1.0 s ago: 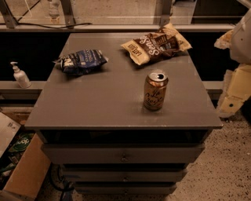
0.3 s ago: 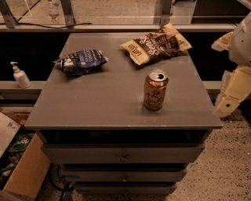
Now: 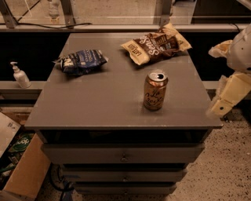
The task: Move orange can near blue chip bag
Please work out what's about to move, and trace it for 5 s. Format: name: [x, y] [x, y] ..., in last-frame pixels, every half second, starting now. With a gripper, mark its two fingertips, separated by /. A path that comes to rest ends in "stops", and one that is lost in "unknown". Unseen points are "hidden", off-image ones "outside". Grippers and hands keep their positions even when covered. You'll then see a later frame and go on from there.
orange soda can: [156, 90] [156, 90] [156, 90] [156, 90] [156, 90] [156, 90] [156, 85] [155, 78] [154, 73] [148, 74] [142, 74]
robot gripper: [210, 115]/[210, 53] [202, 116]/[206, 60] [195, 119]/[199, 68] [186, 121]/[189, 74] [173, 117]/[176, 74] [159, 110]/[164, 75] [153, 101]/[159, 74] [151, 92]/[157, 73] [149, 88]/[156, 71] [142, 88]/[149, 71] [135, 89]/[143, 72]

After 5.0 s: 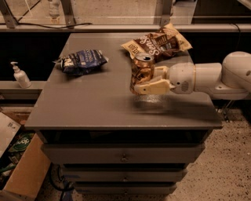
orange soda can: [142, 74] [128, 72] [116, 69] [106, 68] [98, 67] [94, 66] [91, 65] stops
robot gripper: [135, 89]/[143, 72] [121, 87]/[129, 71] [110, 83]/[117, 68] [100, 81]/[107, 66] [93, 80]/[100, 65] [88, 79]/[95, 64] [85, 79]/[93, 64] [87, 77]/[94, 64] [87, 83]/[101, 55] [100, 89]/[119, 54] [121, 91]/[142, 56]

